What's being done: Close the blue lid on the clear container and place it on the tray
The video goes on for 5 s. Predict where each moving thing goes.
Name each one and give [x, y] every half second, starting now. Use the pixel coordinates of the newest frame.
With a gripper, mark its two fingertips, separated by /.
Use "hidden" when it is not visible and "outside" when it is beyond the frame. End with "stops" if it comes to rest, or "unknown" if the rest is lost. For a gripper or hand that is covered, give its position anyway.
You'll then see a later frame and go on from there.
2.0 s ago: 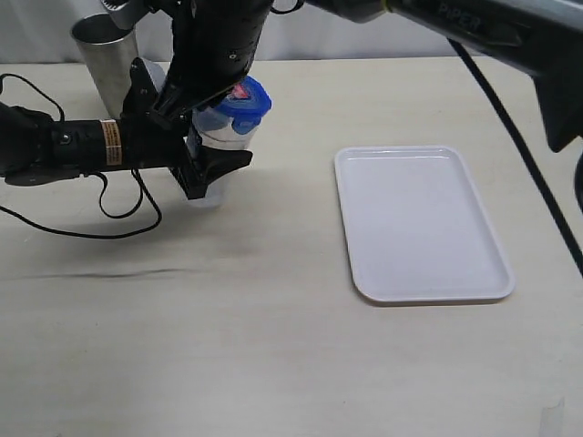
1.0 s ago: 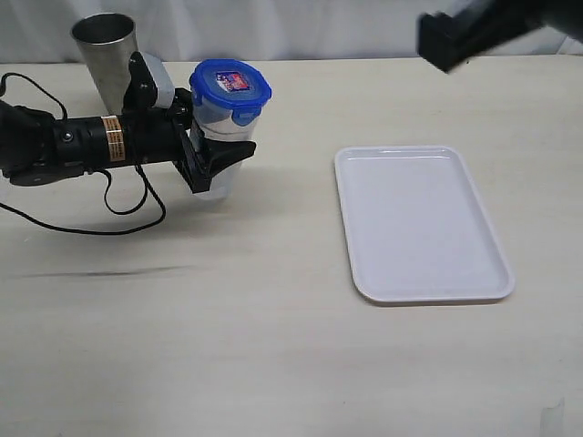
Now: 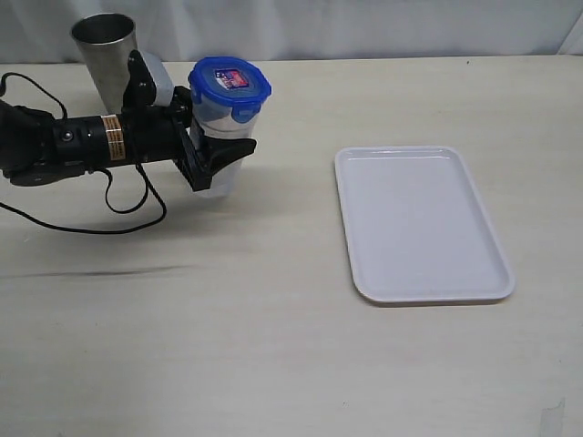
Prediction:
clear container with blue lid: [224, 126] [224, 125] [224, 125] [224, 125] [225, 125] [225, 125] [225, 126] [232, 125] [261, 115] [289, 104] [333, 131]
robot's left gripper: [233, 110]/[254, 146] [234, 109]/[255, 145] [235, 109]/[255, 146] [235, 108]/[256, 145] [235, 108]/[256, 145] [235, 108]/[256, 145] [237, 112]/[256, 149] [237, 111]/[256, 149] [237, 107]/[257, 145] [288, 80]/[307, 127] [354, 114]/[337, 163]

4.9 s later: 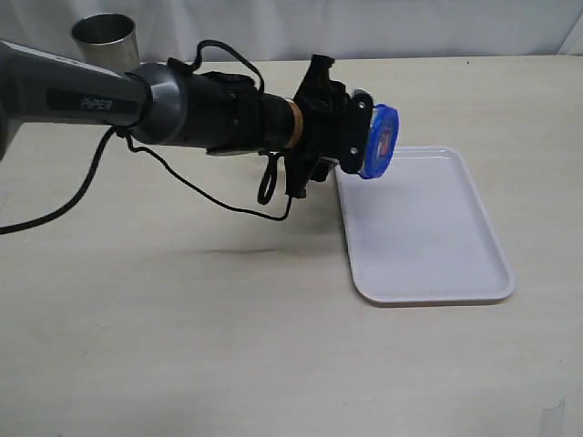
clear container with blue lid: [332, 133] [334, 122] [335, 110] [338, 100] [380, 110] [429, 92] [418, 136] [420, 151] stops
robot's left gripper: [347, 108]/[336, 160] [362, 115]/[320, 149] [371, 116]/[340, 161] [364, 85]/[326, 125] [391, 97]/[399, 152] [449, 67]/[485, 101] [419, 124]/[452, 154] [429, 136]/[461, 168] [415, 146]/[456, 188] [414, 151]/[449, 197] [395, 163]/[420, 213]

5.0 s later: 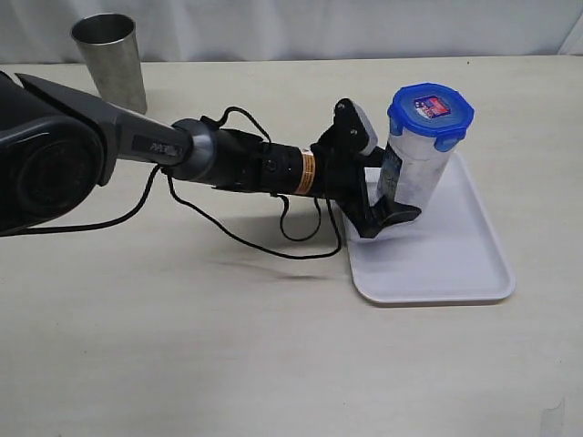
robot's left gripper: [395, 163]/[420, 213] [341, 146]/[364, 192] [314, 100]/[315, 102] [200, 25]/[200, 25] [42, 24]/[42, 24] outside outside outside outside outside outside

